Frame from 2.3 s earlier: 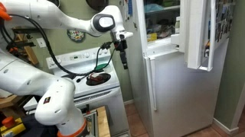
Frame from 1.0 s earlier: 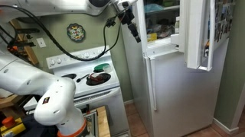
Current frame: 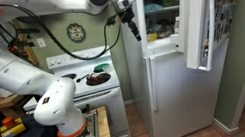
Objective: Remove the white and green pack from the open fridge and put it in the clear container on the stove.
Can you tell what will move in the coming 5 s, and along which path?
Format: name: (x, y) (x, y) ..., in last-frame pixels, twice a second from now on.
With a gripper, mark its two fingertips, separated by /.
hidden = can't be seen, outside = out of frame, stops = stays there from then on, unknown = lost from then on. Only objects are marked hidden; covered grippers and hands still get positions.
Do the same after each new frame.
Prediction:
gripper: (140, 40)/(138, 38) (139, 16)/(135, 20) outside/(138, 5) outside outside outside outside outside outside outside outside

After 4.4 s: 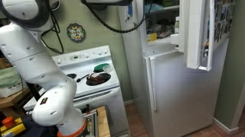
white and green pack: hidden hidden hidden hidden hidden hidden hidden hidden (126, 16) (118, 24) (111, 31)
gripper: outside outside outside outside outside outside outside outside outside (121, 15)/(121, 15) (110, 24)/(110, 24)

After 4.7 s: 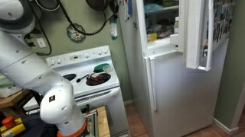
white and green pack: (114, 28) (110, 32) (106, 35) (102, 39) (100, 48) (100, 54) (100, 55) (100, 56) (102, 58) (103, 60) (104, 61)
gripper: (117, 18)/(117, 18) (108, 26)/(108, 26) (107, 28)/(107, 28) (103, 32)/(103, 32) (101, 42)/(101, 42) (100, 48)/(99, 48) (99, 49)/(99, 49) (100, 50)/(100, 50) (102, 53)/(102, 53) (103, 54)/(103, 54) (103, 56)/(103, 56)

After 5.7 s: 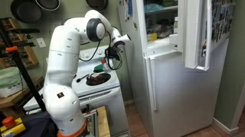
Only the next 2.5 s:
gripper: (105, 59)/(104, 59) (105, 61)/(104, 60) (107, 62)/(103, 58) (108, 59)/(102, 53) (107, 53)/(99, 48) (108, 46)/(100, 45)

